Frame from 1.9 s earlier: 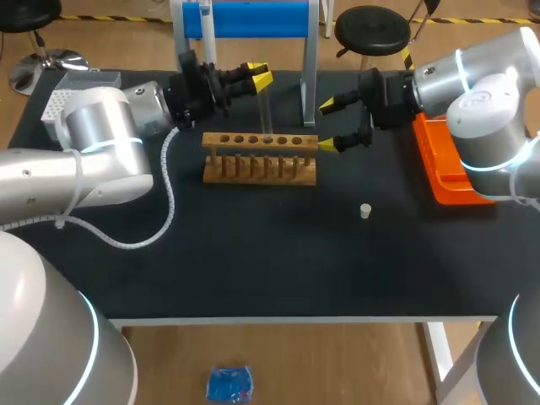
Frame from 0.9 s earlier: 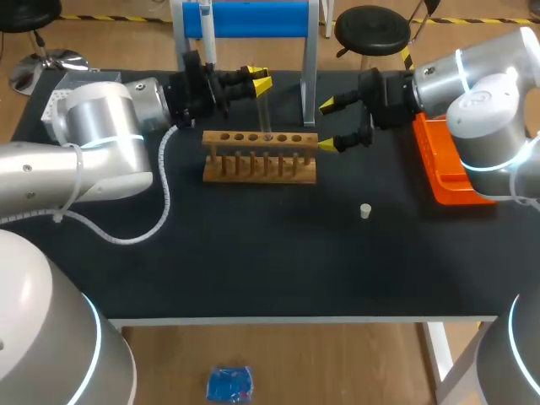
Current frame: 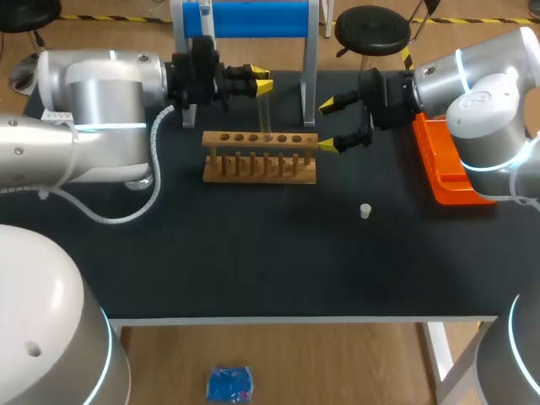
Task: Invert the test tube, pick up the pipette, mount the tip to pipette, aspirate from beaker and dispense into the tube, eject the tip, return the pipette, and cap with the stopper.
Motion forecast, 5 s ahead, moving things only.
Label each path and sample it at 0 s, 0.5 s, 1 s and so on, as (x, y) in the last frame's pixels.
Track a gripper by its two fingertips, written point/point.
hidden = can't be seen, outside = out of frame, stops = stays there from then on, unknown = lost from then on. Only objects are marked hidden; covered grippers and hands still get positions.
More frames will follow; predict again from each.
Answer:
clear glass test tube: (264, 107) (266, 108) (267, 109) (267, 111) (266, 113) (266, 115) (266, 117) (265, 120) (265, 122) stops
robot's left gripper: (270, 75)/(273, 81) (274, 77)/(277, 83) (275, 80)/(277, 86) (276, 83)/(278, 89) (275, 85)/(278, 91) (275, 89)/(277, 94) (274, 92)/(276, 97) (272, 95)/(275, 101) (272, 98)/(275, 104) stops

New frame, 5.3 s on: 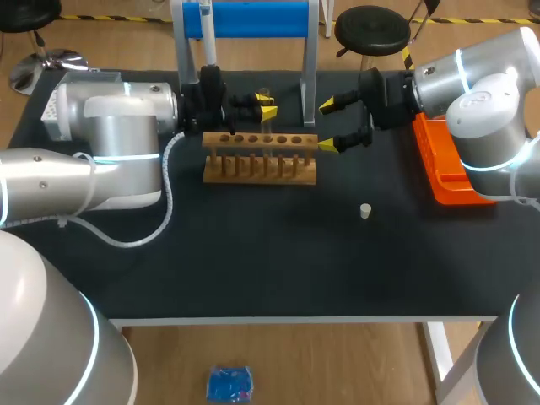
robot's left gripper: (273, 102)/(276, 108) (259, 82)/(271, 105) (203, 60)/(226, 84) (166, 63)/(195, 87) (131, 67)/(164, 87) (47, 81)/(84, 93) (33, 81)/(71, 91) (34, 81)/(72, 91) (34, 89)/(73, 95) (44, 88)/(81, 92) (57, 83)/(93, 88)

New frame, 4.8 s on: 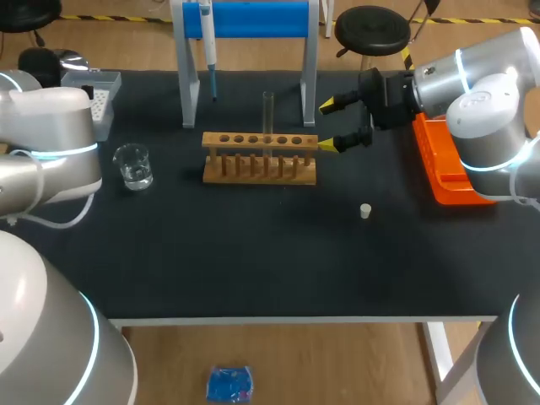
robot's left gripper: (52, 84)/(89, 88) (63, 85)/(95, 89) (72, 88)/(92, 89) (76, 88)/(92, 89) (79, 88)/(92, 89) (80, 90)/(90, 90) (84, 91)/(87, 91) (83, 90)/(86, 90) (81, 82)/(84, 82) (77, 65)/(80, 66) (61, 28)/(64, 29)

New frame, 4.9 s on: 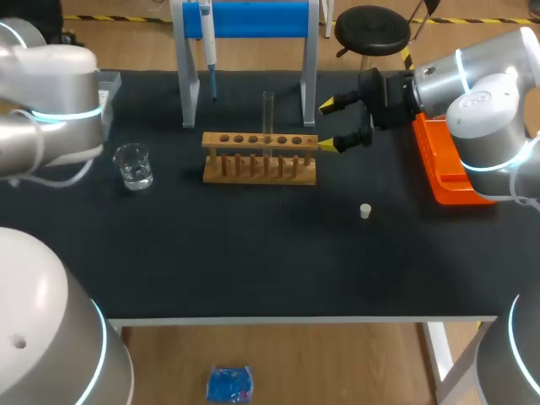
blue pipette tip: hidden hidden hidden hidden (122, 15) (130, 35) (137, 39) (172, 61) (207, 87) (228, 107) (247, 118)
robot's left gripper: (65, 30)/(68, 31) (56, 29)/(59, 30) (60, 19)/(63, 20) outside (129, 3)/(130, 6) (137, 18)/(136, 21) (137, 17)/(136, 20) (179, 47)/(178, 51) (220, 70)/(219, 73) (239, 93)/(238, 96) (260, 104)/(259, 107)
robot's right gripper: (317, 145)/(318, 114) (317, 145)/(318, 114) (317, 145)/(318, 114) (317, 145)/(318, 114) (317, 145)/(318, 114) (317, 145)/(318, 114) (317, 145)/(318, 114) (317, 145)/(318, 114) (317, 143)/(316, 110) (344, 147)/(338, 107) (354, 166)/(346, 125)

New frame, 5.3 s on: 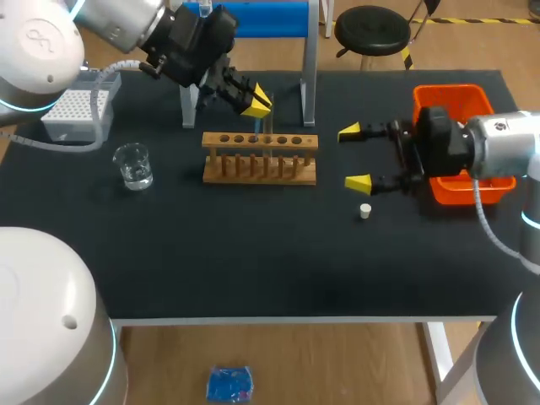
blue pipette tip: (258, 123) (258, 124) (275, 129) (296, 138) (304, 145) (305, 146) (305, 146) (305, 146) (305, 146) (311, 146) (334, 145)
robot's left gripper: (269, 109)/(269, 112) (269, 109)/(269, 112) (285, 112)/(285, 114) (309, 124)/(310, 127) (315, 130)/(316, 133) (316, 131)/(316, 134) (316, 131)/(316, 134) (316, 131)/(316, 134) (316, 131)/(316, 134) (315, 125)/(317, 140) (313, 114)/(319, 152)
robot's right gripper: (342, 179)/(335, 140) (338, 179)/(331, 140) (338, 179)/(331, 140) (339, 179)/(332, 140) (338, 179)/(331, 139) (330, 185)/(320, 145) (307, 173)/(298, 136) (294, 163)/(286, 133) (290, 151)/(289, 148) (290, 149)/(290, 147) (320, 149)/(319, 147)

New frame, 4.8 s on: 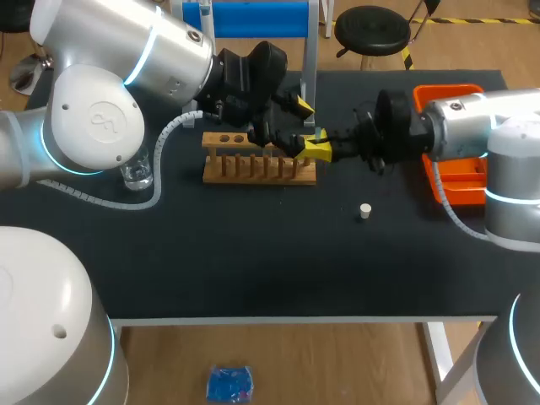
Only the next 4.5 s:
blue pipette tip: (317, 145) (359, 146) (380, 166) (391, 169) (402, 173) (406, 174) stops
robot's left gripper: (313, 117)/(319, 149) (313, 114)/(319, 152) (313, 114)/(319, 152) (313, 114)/(319, 152) (313, 114)/(319, 152) (313, 114)/(319, 152) (228, 82)/(249, 113) (147, 58)/(171, 84) (122, 45)/(155, 61) (137, 42)/(174, 56)
robot's right gripper: (303, 149)/(303, 147) (345, 150)/(344, 147) (366, 170)/(366, 168) (388, 178)/(387, 175) stops

